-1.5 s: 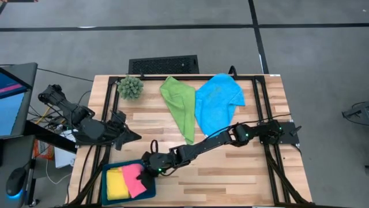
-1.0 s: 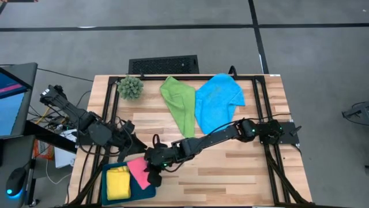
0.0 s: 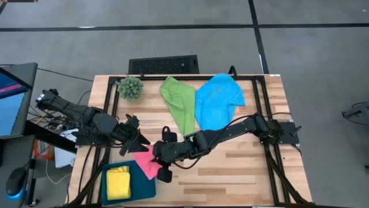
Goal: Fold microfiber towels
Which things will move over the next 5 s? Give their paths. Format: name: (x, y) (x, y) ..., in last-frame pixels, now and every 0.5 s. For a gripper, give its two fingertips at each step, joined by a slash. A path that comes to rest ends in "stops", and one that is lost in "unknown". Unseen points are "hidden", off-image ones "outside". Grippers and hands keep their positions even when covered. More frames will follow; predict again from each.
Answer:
pink folded towel: (148, 162) (145, 168) (142, 174) (141, 178) (148, 173) (153, 171) (155, 170) (157, 169) stops
teal tray: (129, 183) (129, 182) (129, 182) (130, 182) (137, 180) (142, 178) (145, 176) (149, 174) stops
yellow folded towel: (118, 183) (118, 183) (118, 183) (120, 183) (127, 184) (132, 183) (135, 181) (138, 179) stops
robot's left gripper: (151, 144)/(149, 150) (142, 128)/(140, 134) (138, 123)/(137, 129) (139, 124)/(138, 130) (139, 124)/(138, 130) (139, 122)/(139, 129) (140, 123)/(142, 129) (142, 124)/(144, 130) (142, 124)/(143, 129) (136, 115)/(134, 121) (128, 105)/(130, 109)
robot's right gripper: (153, 161)/(153, 160) (141, 172)/(142, 171) (135, 181)/(135, 181) (144, 179)/(145, 176) (148, 173)/(150, 168) (157, 165)/(159, 161) (161, 169)/(162, 164) (162, 174)/(163, 169) (162, 156)/(164, 151) (209, 125)/(211, 118) (240, 105)/(242, 99)

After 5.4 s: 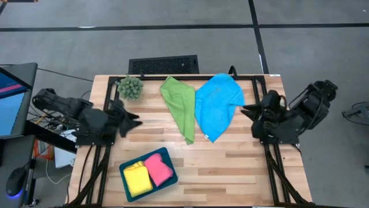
pink folded towel: (158, 169) (158, 169) (153, 171) (149, 173) (147, 175) stops
teal tray: (149, 174) (149, 174) (144, 178) (139, 180) (137, 181) stops
yellow folded towel: (138, 179) (138, 179) (134, 183) (130, 187) (128, 189) stops
blue microfiber towel: (218, 105) (218, 105) (218, 105) (218, 105) (218, 105) (218, 107) (219, 110) (225, 130) (228, 138) stops
robot's left gripper: (141, 117)/(144, 123) (170, 139)/(174, 146) (171, 153)/(174, 161) (159, 157)/(163, 166) (167, 139)/(171, 147) (170, 131)/(174, 139) (182, 132)/(185, 140) (200, 135)/(200, 144) (215, 139)/(214, 147) (212, 137)/(210, 145) (211, 139)/(210, 143)
robot's right gripper: (241, 109)/(244, 105) (234, 120)/(237, 116) (229, 128)/(232, 125) (219, 138)/(221, 134) (211, 141)/(213, 136) (211, 144)/(213, 139) (214, 150)/(215, 149) (230, 176)/(230, 175) (236, 181)/(236, 181) stops

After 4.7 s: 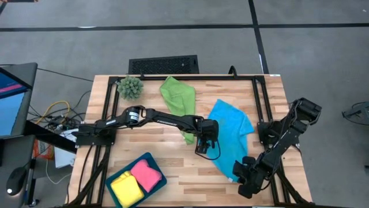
blue microfiber towel: (228, 139) (226, 138) (225, 138) (222, 139) (217, 144) (212, 148) (213, 153) (211, 147) (213, 130) (217, 103) (220, 83)
robot's left gripper: (211, 138)/(210, 145) (211, 139)/(210, 141) (209, 139)/(209, 140) (205, 142)/(205, 143) (203, 150)/(203, 150) (198, 149)/(198, 150) (198, 144)/(198, 145) (201, 124)/(201, 126) (198, 104)/(199, 104) (198, 71)/(198, 71) (200, 73)/(200, 73)
robot's right gripper: (238, 182)/(238, 181) (237, 181)/(237, 180) (235, 179)/(235, 178) (235, 179)/(235, 178) (234, 182)/(234, 181) (232, 186)/(232, 186) (225, 167)/(225, 166) (222, 144)/(223, 143) (225, 122)/(225, 122) (246, 80)/(247, 80) (253, 78)/(254, 78)

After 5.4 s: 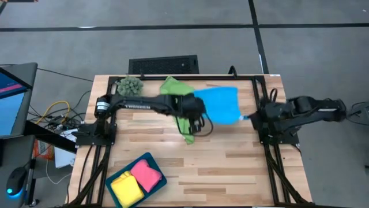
blue microfiber towel: (217, 106) (217, 122) (220, 133) (222, 138) (222, 135) stops
robot's left gripper: (200, 115)/(200, 115) (194, 141)/(194, 141) (189, 153)/(189, 153) (196, 143)/(196, 143) (203, 121)/(203, 121) (203, 117)/(203, 117) (204, 115)/(204, 115) (202, 109)/(205, 114) (201, 144)/(199, 150) (199, 139)/(198, 145) (196, 139)/(195, 145)
robot's right gripper: (247, 116)/(248, 116) (243, 145)/(243, 144) (245, 172)/(245, 172) (251, 152)/(251, 152) (252, 136)/(252, 135) (253, 132)/(254, 132) (253, 131)/(254, 130) (251, 130)/(256, 128) (238, 151)/(241, 147) (242, 156)/(244, 151) (241, 156)/(244, 152)

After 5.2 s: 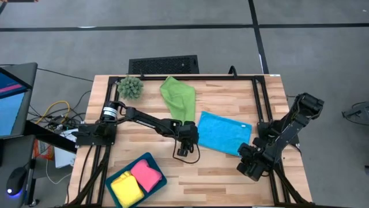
blue microfiber towel: (223, 134) (222, 135) (222, 135) (222, 135) (222, 135) (221, 136) (221, 142) (218, 154) (216, 151) (215, 147) (215, 145)
robot's left gripper: (194, 140)/(193, 146) (193, 141)/(192, 144) (184, 138)/(183, 142) (197, 140)/(195, 145) (198, 141)/(195, 148) (195, 143)/(194, 147) (192, 155)/(192, 155) (188, 164)/(188, 164) (193, 151)/(193, 151) (195, 138)/(195, 138) (195, 134)/(195, 136)
robot's right gripper: (242, 157)/(245, 153) (242, 157)/(244, 154) (242, 158)/(244, 154) (241, 158)/(244, 154) (241, 158)/(244, 154) (241, 158)/(244, 154) (239, 164)/(239, 164) (239, 176)/(239, 176) (241, 163)/(241, 162) (243, 154)/(244, 153) (241, 151)/(242, 150)

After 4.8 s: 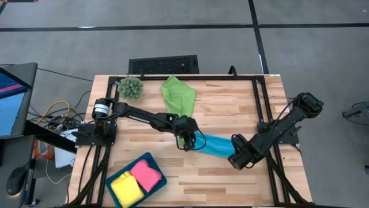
blue microfiber towel: (215, 145) (215, 145) (215, 146) (215, 147) (214, 152) (212, 159) (211, 161) (211, 161) (210, 161) (211, 159) (211, 158)
robot's left gripper: (195, 136)/(195, 137) (194, 131)/(196, 136) (201, 139)/(202, 143) (197, 145)/(198, 146) (191, 156)/(191, 157) (188, 161)/(188, 162) (204, 158)/(205, 161) (209, 151)/(209, 151) (209, 155)/(209, 155) (207, 150)/(207, 150) (207, 150)/(207, 150)
robot's right gripper: (241, 152)/(243, 151) (242, 149)/(245, 147) (232, 152)/(236, 149) (234, 158)/(237, 156) (231, 168)/(234, 165) (236, 172)/(239, 170) (235, 167)/(241, 165) (235, 167)/(241, 165) (234, 167)/(240, 165) (235, 165)/(240, 164) (232, 160)/(238, 159)

